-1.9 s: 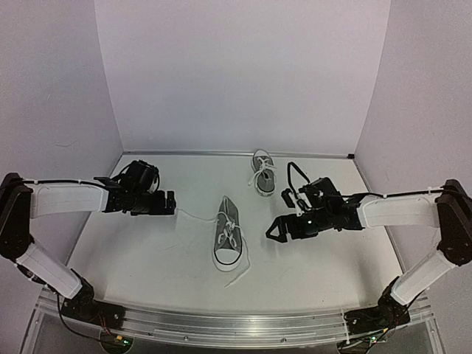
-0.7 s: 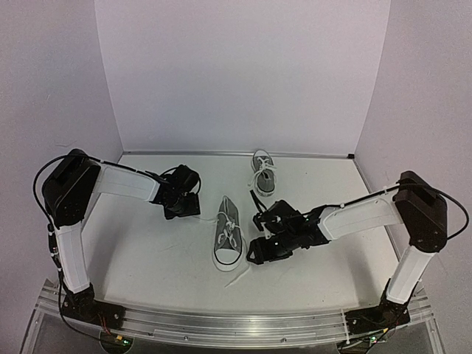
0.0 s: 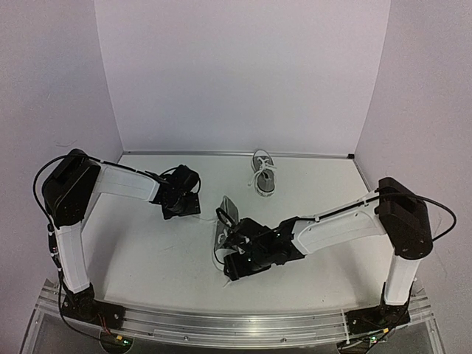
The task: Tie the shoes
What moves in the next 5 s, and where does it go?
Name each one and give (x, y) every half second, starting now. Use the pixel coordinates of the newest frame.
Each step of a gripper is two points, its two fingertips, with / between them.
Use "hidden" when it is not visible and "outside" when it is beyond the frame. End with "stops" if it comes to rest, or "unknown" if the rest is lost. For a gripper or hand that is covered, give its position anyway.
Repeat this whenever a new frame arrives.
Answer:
white shoelace: (226, 235) (228, 235) (230, 234) (230, 234) (229, 234) (227, 230) (225, 226) (224, 228) (223, 228) (221, 225) (219, 224)
left gripper: (197, 213)/(195, 204) (196, 215)/(194, 206) (194, 215)/(193, 206) (190, 216)/(189, 210) (186, 216)/(185, 214) (185, 211)/(185, 209) (185, 206)/(185, 204) (188, 205)/(188, 203) (190, 203)/(190, 201) (189, 203)/(189, 201) (190, 211)/(190, 209)
right gripper: (231, 280)/(224, 271) (255, 284)/(249, 273) (266, 281)/(260, 271) (265, 281)/(260, 273) (261, 281)/(257, 273) (263, 254)/(261, 248) (266, 227)/(264, 223) (252, 243)/(250, 239) (240, 236)/(238, 233) (221, 203)/(220, 200) (199, 194)/(198, 191)

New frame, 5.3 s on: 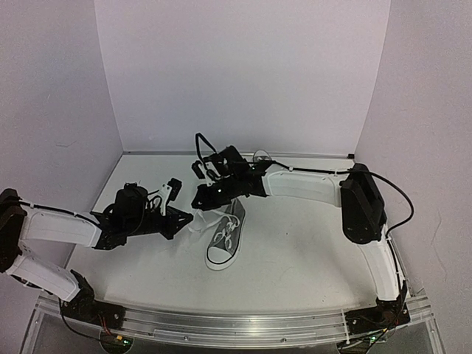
left gripper: (193, 218)/(193, 216) (196, 221)/(196, 219) (206, 211)/(206, 209) (212, 201)/(212, 199) (212, 200)/(212, 198) (212, 198)/(212, 196) (212, 198)/(212, 196) (218, 205)/(218, 203) (226, 205)/(226, 203) (228, 215)/(228, 212) (226, 221)/(226, 218)
right gripper: (192, 206)/(192, 204) (192, 206)/(191, 203) (214, 211)/(212, 208) (227, 217)/(224, 213) (233, 216)/(229, 212) (234, 218)/(232, 216) (234, 219)/(232, 217) stops

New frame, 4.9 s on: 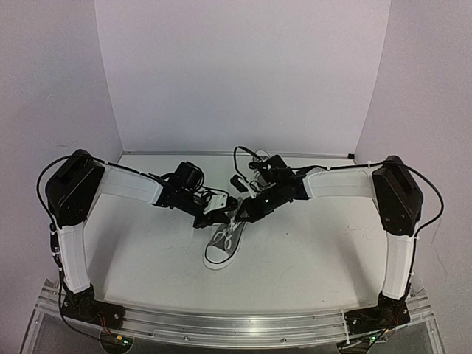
left gripper: (230, 222)/(230, 220) (216, 217)/(216, 215) (213, 243)/(213, 241) (217, 233)/(217, 231) (219, 207)/(219, 205) (226, 215)/(226, 212) (228, 220)/(228, 218) (228, 222)/(228, 219) (227, 228)/(228, 224) (226, 234)/(227, 229) (230, 229)/(232, 223)

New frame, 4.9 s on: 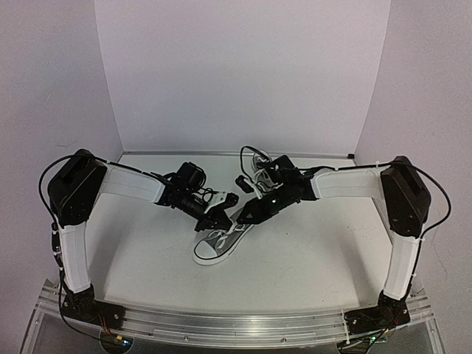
left gripper: (230, 229)/(232, 223) (230, 229)/(232, 223) (230, 229)/(232, 223) (230, 229)/(232, 223) (230, 229)/(232, 223) (230, 228)/(232, 223) (227, 226)/(228, 218) (223, 223)/(222, 213) (218, 224)/(218, 215) (214, 225)/(214, 218) (211, 221)/(211, 218)
right gripper: (237, 223)/(237, 221) (247, 229)/(245, 226) (241, 231)/(240, 228) (237, 233)/(236, 231) (238, 232)/(237, 230) (238, 235)/(237, 232) (240, 237)/(239, 235) (242, 240)/(241, 237) (244, 242)/(242, 239) (245, 244)/(244, 241) (247, 244)/(246, 241)

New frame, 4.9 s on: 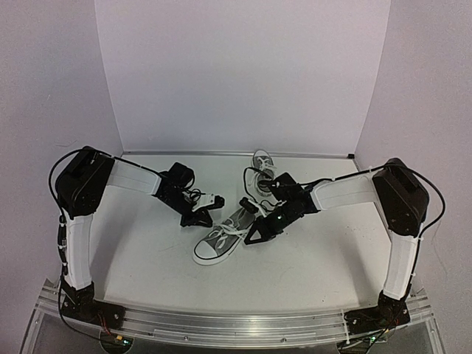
white shoelace: (228, 232) (226, 228) (227, 222) (228, 227) (225, 221) (225, 222) (224, 223) (225, 224) (230, 228) (228, 225) (230, 224)
left gripper: (212, 226)/(212, 222) (204, 208)/(204, 206) (183, 187)/(183, 184) (200, 227)/(200, 225) (180, 189)/(180, 187) (164, 189)/(164, 187) (155, 197)/(155, 194) (167, 193)/(167, 191) (180, 209)/(180, 206) (176, 193)/(176, 190) (157, 204)/(157, 202)
right gripper: (246, 244)/(244, 241) (252, 243)/(251, 240) (275, 242)/(273, 239) (263, 238)/(261, 236) (278, 225)/(276, 223) (299, 233)/(298, 230) (315, 243)/(313, 241) (314, 244)/(313, 241) (312, 262)/(311, 259) (311, 254)/(311, 251) (324, 256)/(324, 253)

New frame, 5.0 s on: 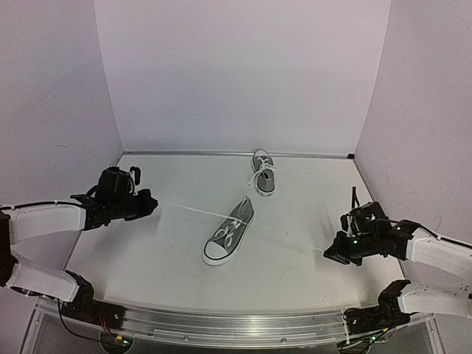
left gripper: (157, 204)/(157, 202) (152, 208)/(152, 206) (151, 215)/(149, 206) (160, 218)/(158, 206) (184, 216)/(184, 208) (208, 214)/(209, 209) (213, 218)/(214, 214) (217, 222)/(218, 218) (220, 212)/(220, 210) (222, 208)/(222, 206) (223, 208)/(223, 206)
right gripper: (324, 256)/(324, 253) (322, 246)/(321, 243) (313, 245)/(305, 241) (306, 240)/(294, 235) (299, 229)/(291, 224) (293, 219)/(288, 214) (293, 221)/(289, 215) (294, 223)/(289, 217) (296, 231)/(291, 227) (301, 241)/(294, 238) (284, 232)/(279, 230)

